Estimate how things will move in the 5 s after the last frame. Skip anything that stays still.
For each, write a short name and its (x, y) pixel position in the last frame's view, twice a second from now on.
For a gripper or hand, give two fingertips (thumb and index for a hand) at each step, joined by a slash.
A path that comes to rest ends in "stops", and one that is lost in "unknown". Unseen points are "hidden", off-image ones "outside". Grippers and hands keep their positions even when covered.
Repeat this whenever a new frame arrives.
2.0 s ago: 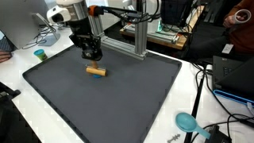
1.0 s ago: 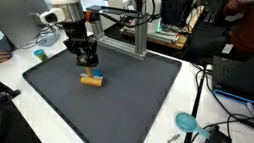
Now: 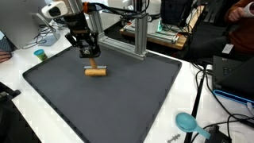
wooden roller: (94, 69) (96, 68) (96, 67) (96, 67) (96, 67) (96, 67) (97, 66) (98, 65) stops
white VR controller: (247, 11) (241, 20) (239, 26) (239, 28) (238, 28) (238, 28) (240, 19) (243, 5) (245, 2) (247, 3) (247, 7)
hand on the right: (243, 10)/(241, 15) (237, 19)/(234, 24) (236, 24)/(232, 30) (236, 26)/(231, 31) (235, 26)/(231, 32) (235, 26)/(230, 32) (238, 18)/(233, 23) (242, 5)/(238, 10) (244, 2)/(241, 6) (246, 3)/(243, 8) (246, 6)/(244, 12)
gripper: (85, 54)/(94, 53) (86, 54)/(94, 54) (86, 53)/(93, 53) (85, 54)/(93, 54) (85, 54)/(92, 54) (85, 54)/(92, 54) (85, 53)/(92, 53) (87, 53)/(94, 53) (84, 50)/(92, 50) (86, 52)/(94, 54) (91, 49)/(99, 50)

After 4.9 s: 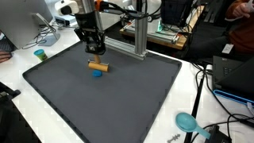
wooden roller: (98, 64) (99, 64) (98, 65) (97, 67) (96, 68) (95, 69) (93, 71) (87, 70) (88, 68) (90, 67) (92, 68)
white VR controller: (248, 6) (246, 10) (243, 17) (242, 23) (241, 26) (241, 27) (241, 24) (247, 9) (246, 13) (244, 18) (247, 19)
hand on the right: (246, 6)/(244, 12) (243, 10)/(240, 15) (241, 17)/(236, 23) (240, 22)/(235, 28) (239, 26)/(234, 32) (239, 27)/(234, 33) (239, 24)/(234, 30) (245, 8)/(242, 14) (243, 12)/(240, 18) (241, 18)/(237, 24) (244, 19)/(241, 26)
gripper: (91, 49)/(99, 50) (91, 49)/(99, 50) (90, 49)/(98, 51) (89, 52)/(97, 53) (88, 54)/(95, 55) (86, 54)/(94, 56) (85, 56)/(93, 57) (80, 54)/(88, 55) (79, 47)/(89, 48) (82, 49)/(91, 51) (83, 51)/(92, 52)

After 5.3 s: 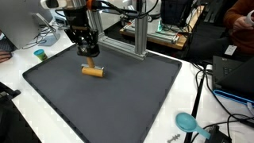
wooden roller: (92, 68) (92, 68) (92, 68) (92, 68) (92, 68) (93, 67) (95, 67) stops
white VR controller: (250, 20) (251, 20) (252, 22) (252, 21) (250, 23) (249, 30) (248, 32) (247, 34) (248, 31) (252, 17) (252, 16)
hand on the right: (246, 20)/(244, 27) (249, 20)/(247, 27) (251, 22)/(250, 29) (249, 20)/(248, 27) (245, 22)/(244, 28) (245, 28)/(242, 34) (244, 30)/(241, 36) (244, 31)/(240, 38) (245, 28)/(241, 35) (250, 15)/(248, 22) (249, 15)/(247, 21)
gripper: (83, 51)/(92, 52) (83, 51)/(92, 52) (83, 51)/(92, 52) (83, 51)/(92, 53) (84, 51)/(91, 53) (85, 52)/(93, 54) (86, 52)/(93, 53) (86, 52)/(93, 53) (87, 51)/(94, 52) (89, 51)/(96, 52) (85, 50)/(93, 51)

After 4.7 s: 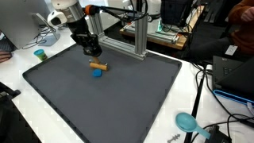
wooden roller: (98, 64) (95, 66) (95, 67) (97, 67) (97, 68) (96, 68) (96, 69) (95, 69) (95, 69) (94, 70) (92, 74)
white VR controller: (252, 12) (251, 18) (249, 24) (247, 30) (245, 32) (244, 33) (244, 35) stops
hand on the right: (251, 11)/(250, 17) (248, 16)/(246, 23) (245, 23)/(243, 29) (243, 28)/(240, 35) (241, 31)/(237, 37) (240, 32)/(236, 38) (241, 35)/(236, 40) (242, 37)/(237, 42) (241, 37)/(236, 43) (241, 37)/(236, 43) (241, 35)/(236, 41)
gripper: (88, 51)/(95, 52) (85, 49)/(93, 51) (87, 51)/(95, 52) (89, 53)/(97, 54) (88, 54)/(96, 55) (87, 54)/(94, 55) (87, 54)/(94, 55) (86, 54)/(93, 55) (86, 54)/(93, 56) (86, 55)/(92, 56) (84, 56)/(90, 58)

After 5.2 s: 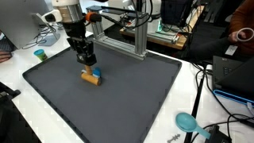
wooden roller: (90, 76) (93, 66) (95, 57) (104, 50) (103, 48) (102, 47) (99, 49) (94, 60) (95, 63) (96, 66) (96, 67)
white VR controller: (243, 35) (245, 21) (246, 7) (244, 16) (247, 16) (249, 20) (246, 22) (245, 25) (245, 26) (246, 26) (247, 29)
hand on the right: (241, 34)/(236, 40) (242, 22)/(238, 28) (243, 9)/(241, 15) (242, 15)/(237, 21) (243, 18)/(241, 24) (243, 21)/(241, 27) (241, 19)/(238, 24) (239, 23)/(237, 29) (239, 24)/(237, 29) (240, 24)/(237, 30) (241, 27)/(238, 33)
gripper: (83, 59)/(89, 61) (71, 55)/(78, 57) (82, 38)/(92, 39) (91, 32)/(100, 29) (90, 32)/(99, 29) (90, 32)/(98, 27) (87, 33)/(96, 29) (84, 46)/(92, 42) (87, 53)/(94, 48) (87, 54)/(94, 50) (88, 55)/(95, 51)

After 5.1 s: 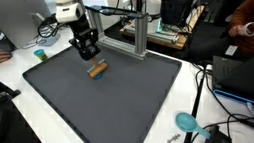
wooden roller: (96, 67) (97, 68) (98, 69) (96, 61) (96, 56) (94, 59) (91, 66) (91, 69) (90, 68) stops
white VR controller: (247, 30) (246, 33) (246, 35) (248, 14) (248, 12) (246, 26) (245, 31) (246, 32) (247, 31) stops
hand on the left: (9, 53)/(11, 56) (9, 53)/(11, 56) (9, 53)/(11, 56) (9, 53)/(11, 56) (9, 53)/(11, 56) (9, 53)/(11, 56) (9, 53)/(11, 56) (7, 50)/(10, 53) (5, 46)/(7, 48) (2, 41)/(4, 44) (1, 41)/(4, 45)
hand on the right: (241, 28)/(239, 34) (241, 32)/(238, 37) (241, 33)/(238, 39) (244, 14)/(241, 20) (243, 12)/(241, 17) (241, 24)/(238, 30) (240, 29)/(237, 35) (240, 30)/(237, 36) (242, 30)/(239, 35) (244, 29)/(241, 34) (244, 29)/(242, 34)
gripper: (88, 56)/(95, 51) (89, 56)/(95, 51) (89, 57)/(95, 53) (88, 56)/(95, 51) (86, 35)/(94, 31) (82, 41)/(91, 38) (82, 51)/(90, 47) (82, 57)/(90, 53) (82, 57)/(90, 53) (80, 54)/(88, 52) (79, 54)/(87, 51)

